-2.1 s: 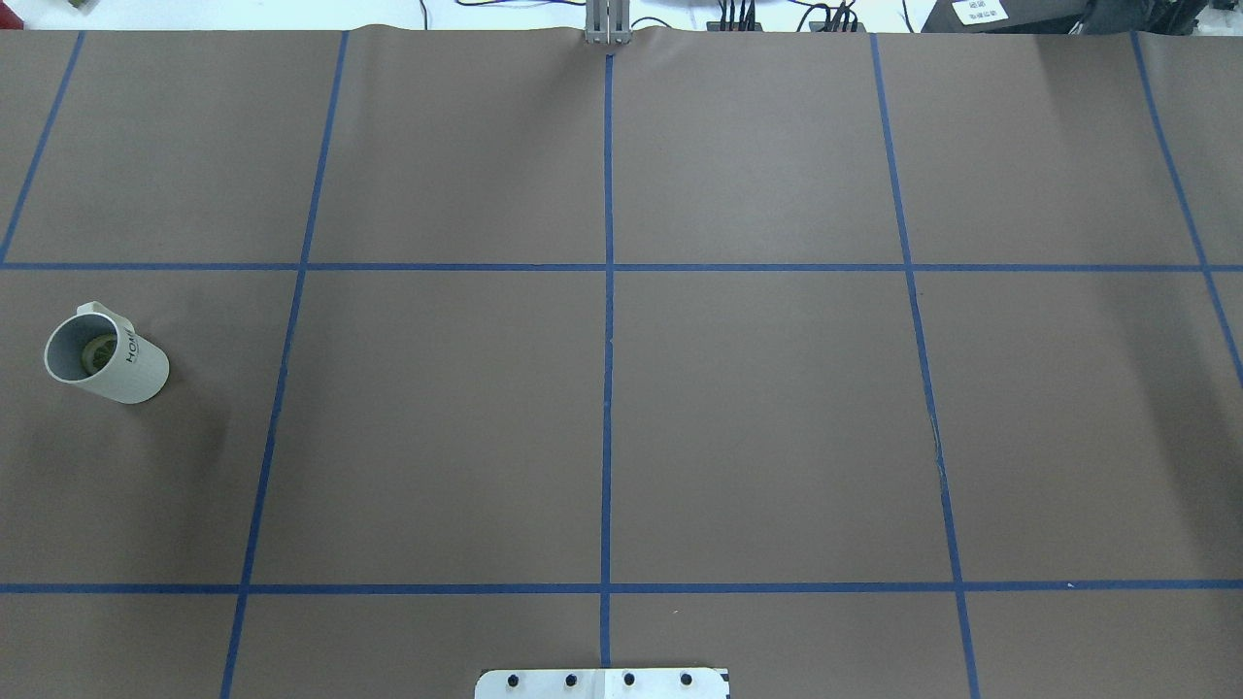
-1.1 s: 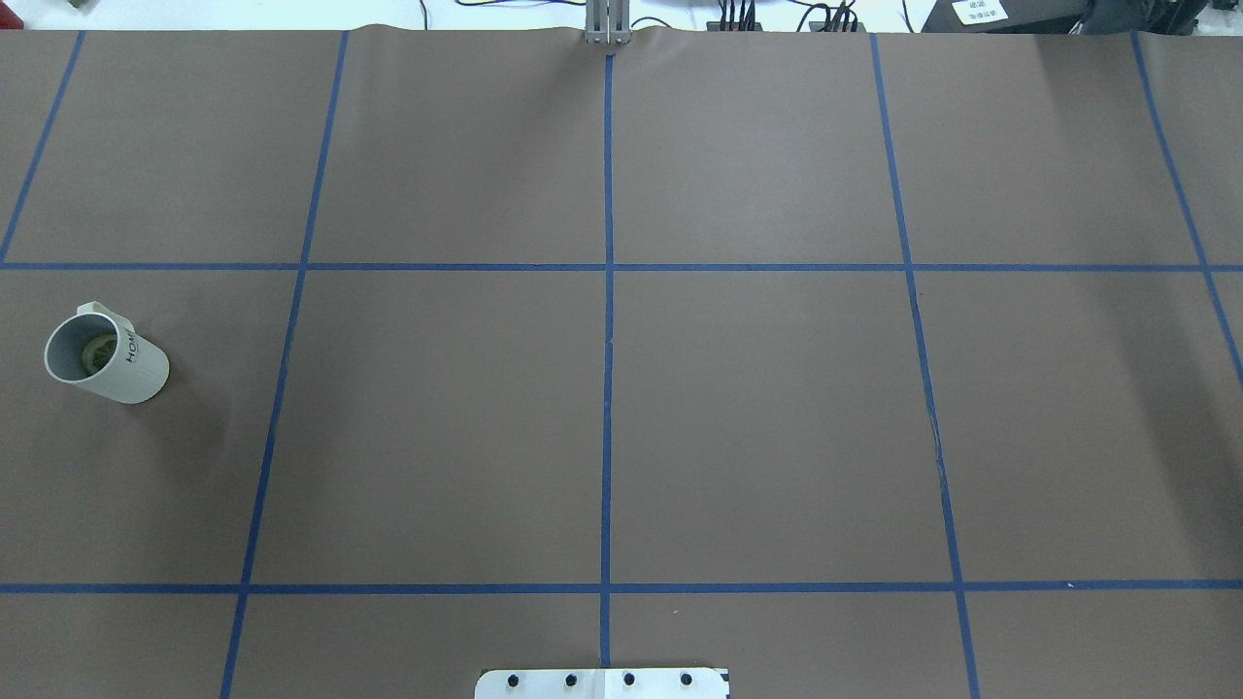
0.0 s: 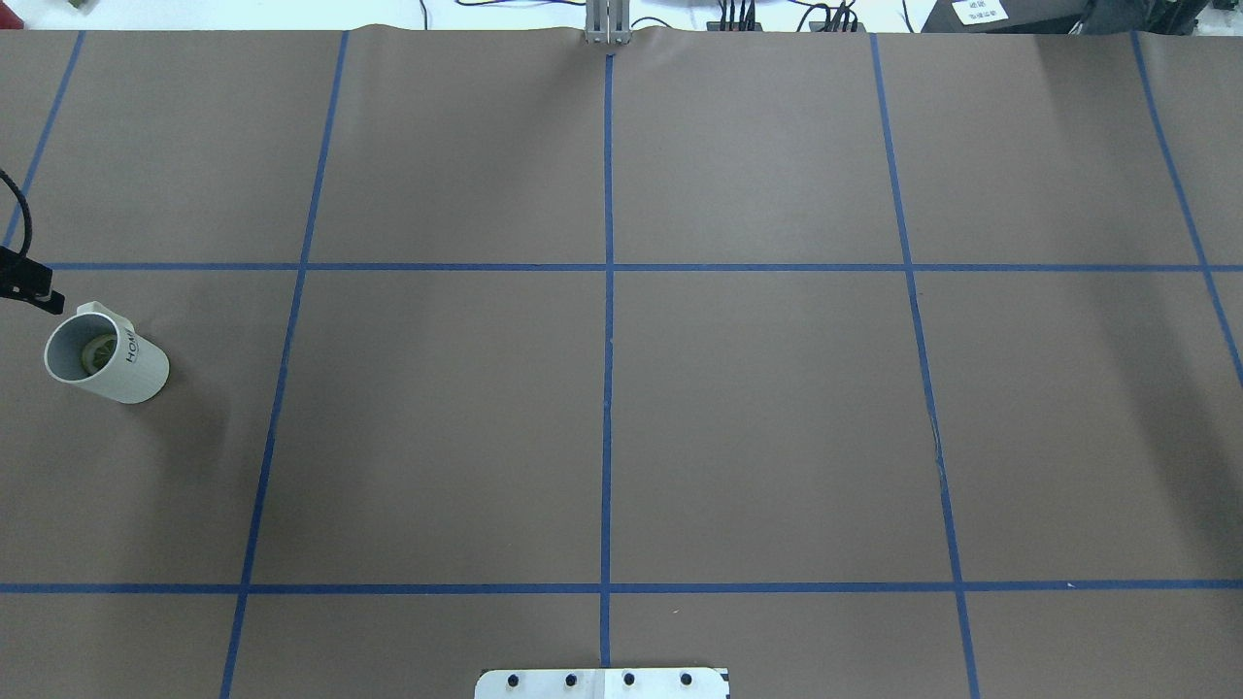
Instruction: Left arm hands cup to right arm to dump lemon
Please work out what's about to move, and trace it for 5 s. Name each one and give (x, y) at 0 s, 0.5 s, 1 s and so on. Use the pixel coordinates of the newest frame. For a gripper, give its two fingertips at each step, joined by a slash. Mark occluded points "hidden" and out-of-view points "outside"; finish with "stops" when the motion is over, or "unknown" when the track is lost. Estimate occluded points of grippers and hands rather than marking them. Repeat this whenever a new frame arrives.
white mug: (109, 357) (109, 357) (109, 357) (114, 356) (138, 318) (182, 229) (295, 143) (403, 104) (506, 96) (552, 124) (604, 163)
yellow-green lemon: (99, 353) (99, 353) (99, 353) (104, 352) (126, 313) (168, 223) (278, 137) (375, 101) hidden hidden hidden
robot's left gripper: outside/(59, 305) outside/(72, 324) (21, 346)/(94, 342) (65, 357)/(92, 355) (87, 342)/(91, 341) (133, 234)/(137, 233) (247, 148)/(251, 147) (366, 119)/(370, 117) (470, 113)/(473, 111) (518, 137)/(521, 135) (570, 179)/(573, 177)
robot's right gripper: outside outside outside outside outside outside (1113, 122)/(1176, 99) (977, 118)/(1034, 91) (846, 161)/(904, 125) (743, 235)/(803, 193) (685, 282)/(748, 236)

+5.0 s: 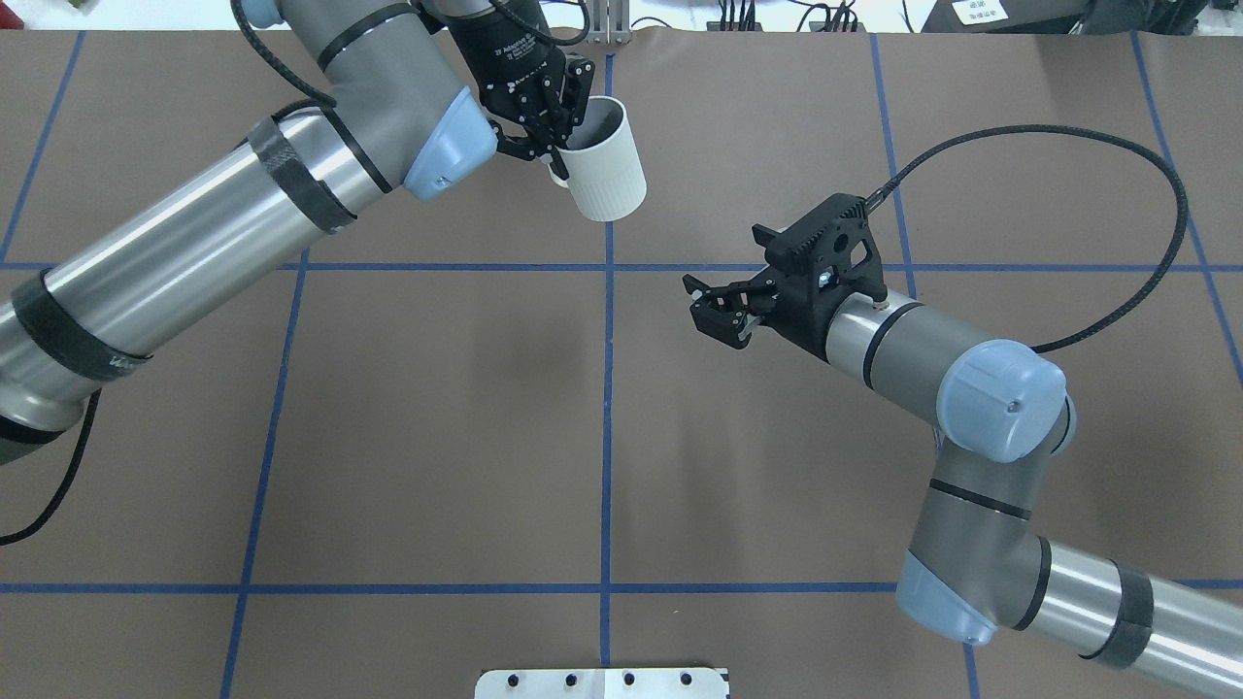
white mug: (600, 159) (646, 202) (673, 223) (682, 233) (688, 240) (693, 247) stops
robot's left gripper: (565, 174)/(568, 172) (611, 218)/(614, 216) (637, 234)/(640, 232) (648, 253)/(651, 252) (653, 257)/(656, 255) (658, 258)/(661, 256) (662, 263)/(665, 261) stops
robot's right gripper: (686, 280)/(750, 234) (680, 294)/(744, 246) (665, 301)/(729, 251) stops

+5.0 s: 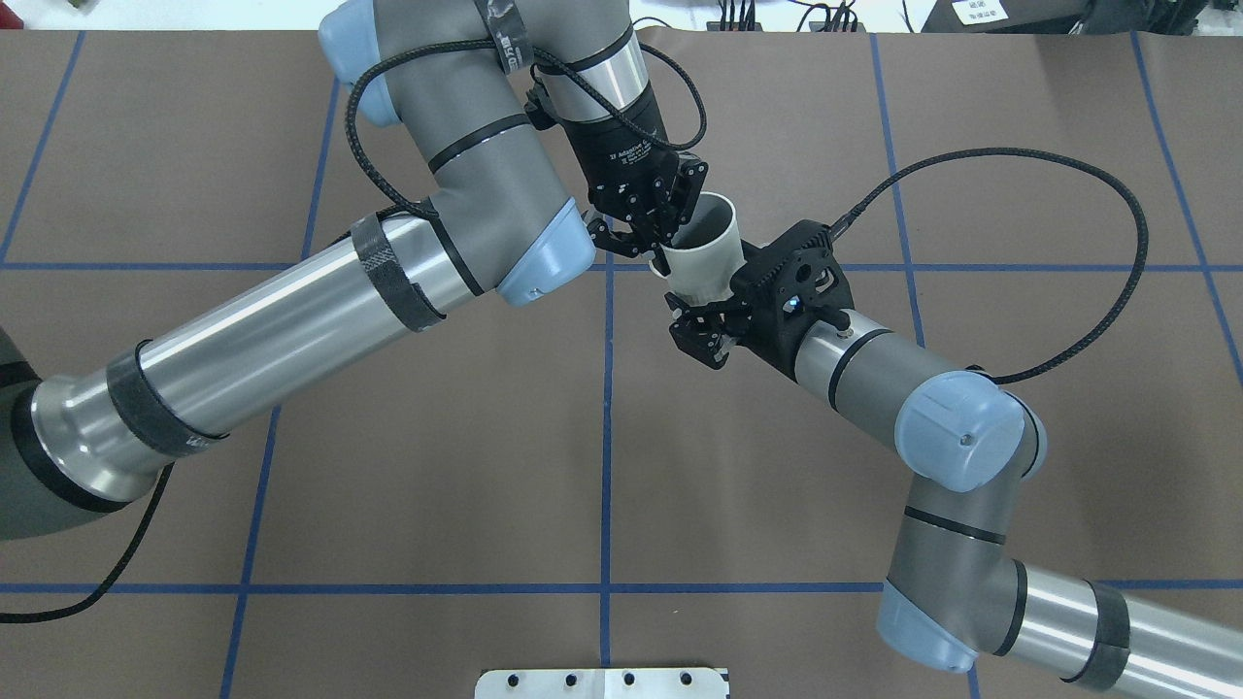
white mug: (701, 250) (703, 252) (702, 251) (701, 250) (707, 243) (756, 203) (848, 147) (1093, 91) (1211, 167) hidden hidden
robot's left gripper: (666, 268)/(669, 266) (668, 274)/(672, 272) (669, 278)/(674, 275) (624, 295)/(682, 259) (600, 274)/(676, 224) (538, 157)/(615, 96) (450, 107)/(521, 49) (415, 92)/(483, 36) (390, 83)/(461, 29) (386, 76)/(458, 23) (384, 68)/(457, 13)
robot's right gripper: (669, 297)/(732, 248) (668, 297)/(731, 248) (667, 296)/(729, 249) (664, 289)/(722, 249) (669, 291)/(726, 251) (683, 273)/(742, 235) (805, 187)/(870, 159) (1035, 122)/(1111, 104) (1205, 187)/outside outside outside

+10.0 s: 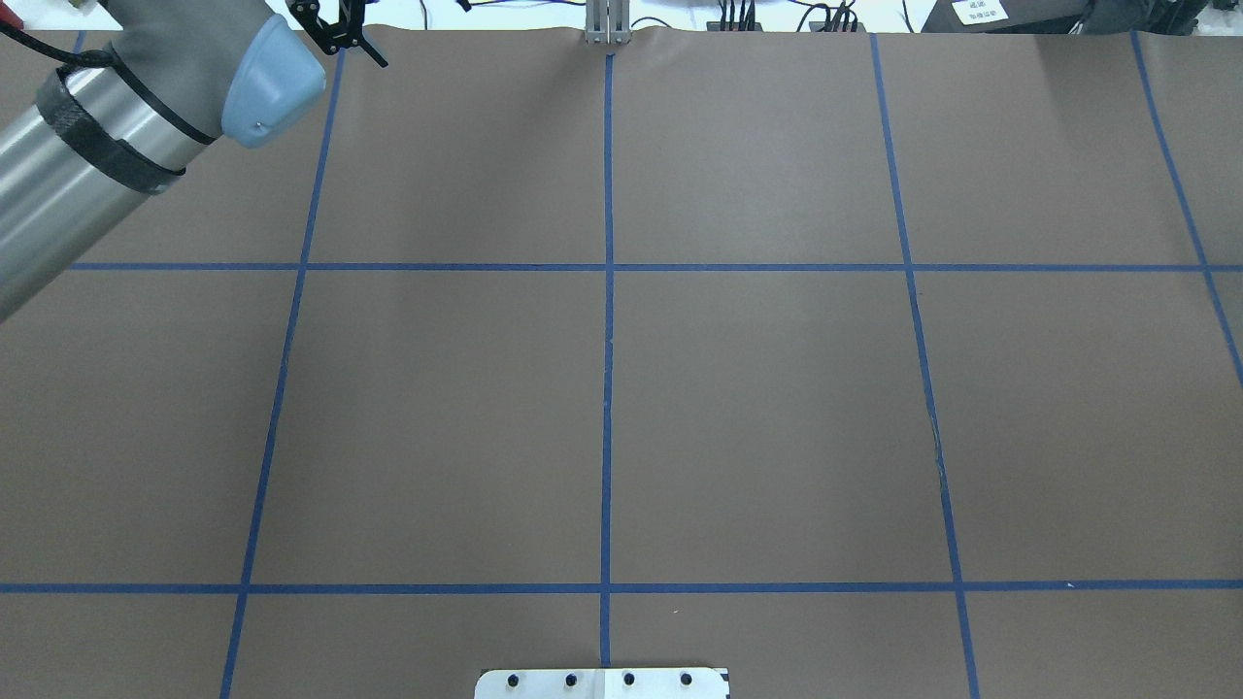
white mug: hidden hidden hidden hidden hidden (1208, 64) (1110, 50) (928, 85) (803, 108) (734, 139) (708, 154)
robot's left gripper: (387, 58)/(462, 8) (388, 60)/(463, 10) (387, 62)/(462, 13) (383, 64)/(460, 20) (375, 71)/(451, 29) (373, 73)/(449, 32) (379, 82)/(455, 43) (396, 107)/(472, 70) (440, 142)/(517, 107) (471, 170)/(549, 133) (516, 176)/(594, 131)
robot's right gripper: outside outside outside outside outside (1196, 95)/outside (1056, 88)/(1120, 60) (891, 123)/(952, 87) (767, 146)/(835, 104) (708, 188)/(776, 146) (682, 197)/(749, 154)

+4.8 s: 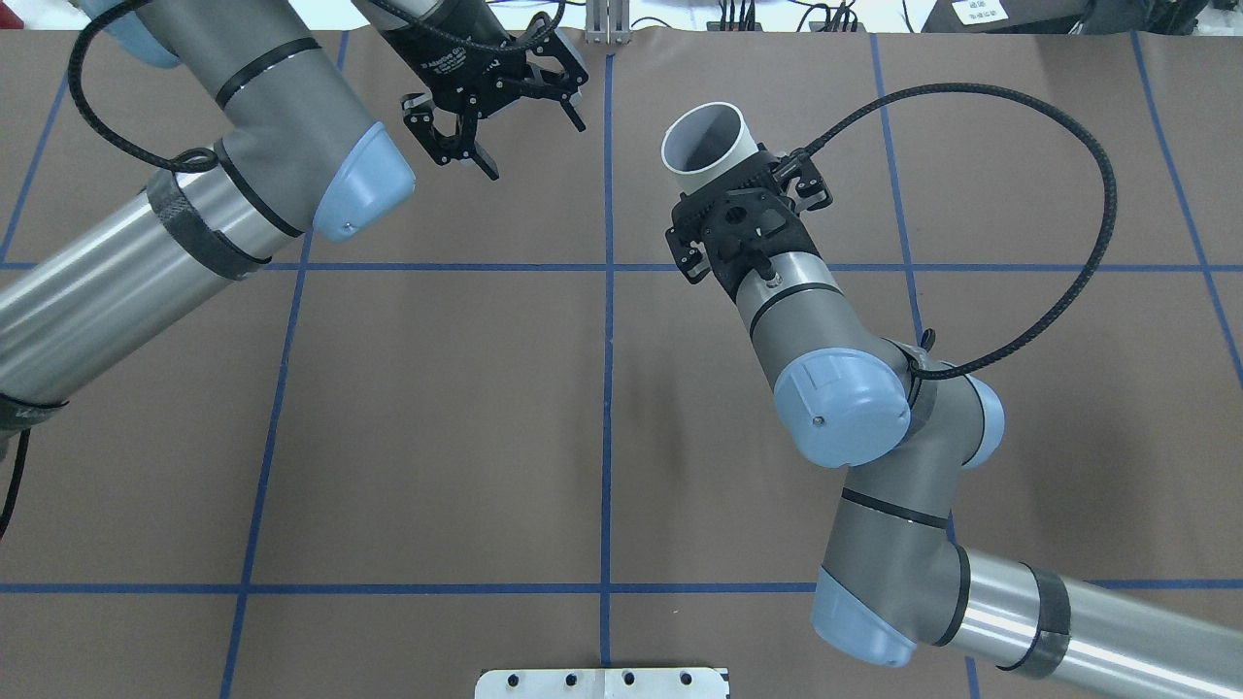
robot's left gripper: (499, 171)/(577, 128) (545, 192)/(623, 146) (594, 201)/(675, 156) (602, 202)/(680, 159) (614, 199)/(682, 162) (635, 198)/(673, 177) (643, 198)/(672, 183) (648, 196)/(672, 184) (654, 198)/(675, 187) (669, 204)/(675, 201) (665, 202)/(671, 199)
robot's right gripper: (689, 195)/(756, 153) (679, 199)/(745, 155) (676, 205)/(742, 162) stops

